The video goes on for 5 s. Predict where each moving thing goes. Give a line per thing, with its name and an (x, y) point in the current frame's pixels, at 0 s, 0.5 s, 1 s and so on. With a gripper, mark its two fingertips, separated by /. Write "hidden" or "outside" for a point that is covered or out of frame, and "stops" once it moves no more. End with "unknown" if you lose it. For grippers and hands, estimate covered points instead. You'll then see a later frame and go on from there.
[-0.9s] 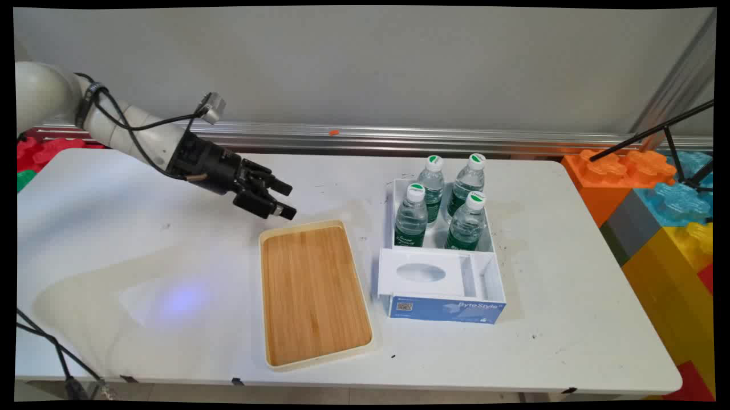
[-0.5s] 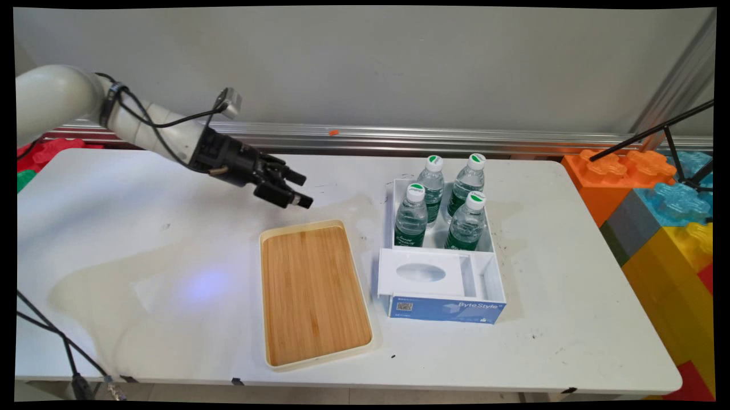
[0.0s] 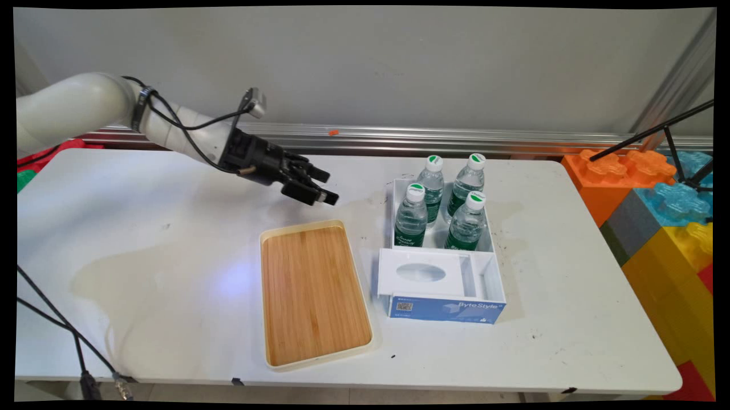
water bottle with green label: (411, 224) (411, 224) (411, 224) (411, 224) (411, 224) (411, 224) (411, 223) (411, 222) (411, 220) (411, 217) (411, 208)
black two-finger gripper: (336, 200)/(328, 178) (357, 212)/(351, 186) (375, 221)/(371, 190) (390, 221)/(385, 189) (400, 222)/(395, 191) (404, 224)/(400, 196) (408, 227)/(404, 201) (411, 226)/(406, 203) (412, 222)/(407, 201) (413, 218)/(407, 199) (414, 208)/(408, 190)

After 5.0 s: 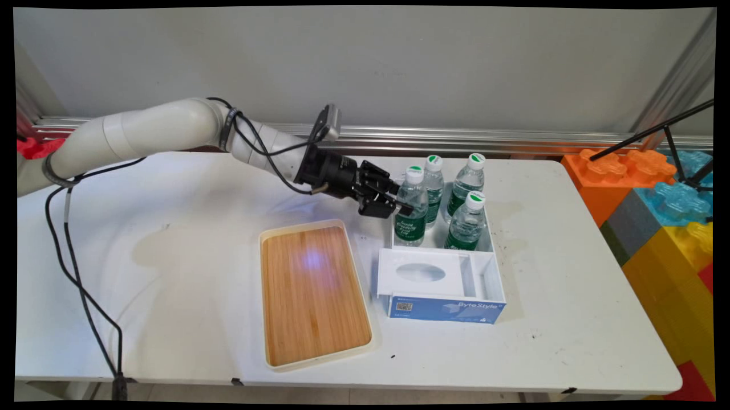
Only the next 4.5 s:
water bottle with green label: (411, 208) (425, 190) (432, 171) (422, 172) (397, 183) (370, 202) (349, 231) (343, 256) (346, 274) (350, 283)
black two-finger gripper: (414, 208)/(408, 190) (426, 188)/(419, 171) (435, 170)/(427, 154) (422, 167)/(414, 151) (396, 180)/(392, 163) (367, 200)/(368, 183) (344, 230)/(346, 209) (336, 258)/(340, 233) (340, 277)/(343, 251) (344, 288)/(347, 259)

